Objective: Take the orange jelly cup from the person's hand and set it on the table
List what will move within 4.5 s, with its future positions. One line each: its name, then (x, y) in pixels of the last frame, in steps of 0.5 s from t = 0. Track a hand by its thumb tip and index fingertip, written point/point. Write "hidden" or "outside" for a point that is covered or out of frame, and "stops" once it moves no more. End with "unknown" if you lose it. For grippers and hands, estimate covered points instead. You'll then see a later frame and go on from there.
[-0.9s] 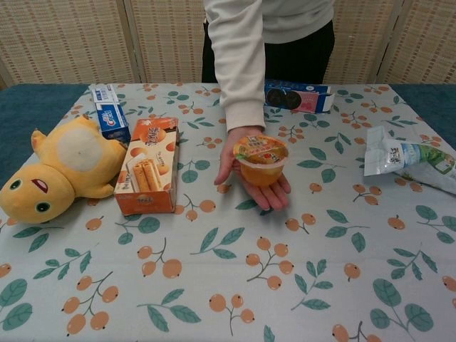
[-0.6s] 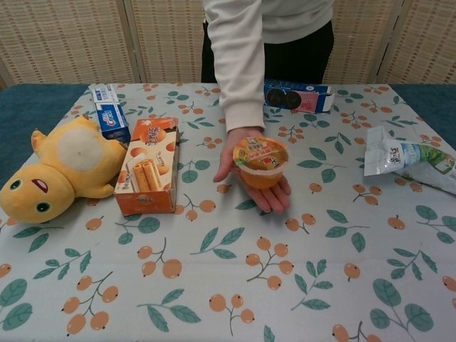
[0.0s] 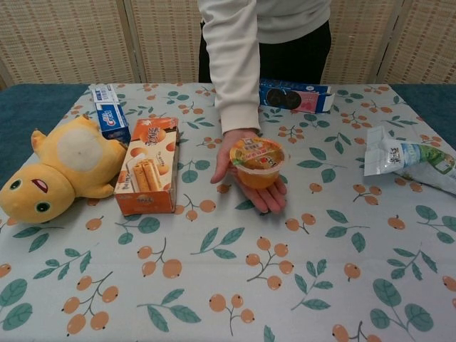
orange jelly cup: (257, 163) (258, 162) (261, 164) (256, 165) (252, 162) (297, 123) (318, 144) (332, 157) (336, 159) (336, 159)
human hand: (212, 182)/(265, 212) (211, 184)/(266, 211) (213, 188)/(269, 212) (209, 190)/(264, 213) (202, 190)/(258, 213) (202, 186)/(259, 209) (199, 181)/(254, 205) (198, 178)/(252, 203) (195, 176)/(247, 203) (195, 175)/(245, 203)
five-fingered robot hand: outside (382, 156)/(323, 78) (308, 185)/(247, 111) (276, 199)/(221, 135) (252, 186)/(220, 152) (294, 145)/(266, 113) (316, 164)/(291, 134) (336, 167)/(308, 126) (368, 132)/(335, 80) outside

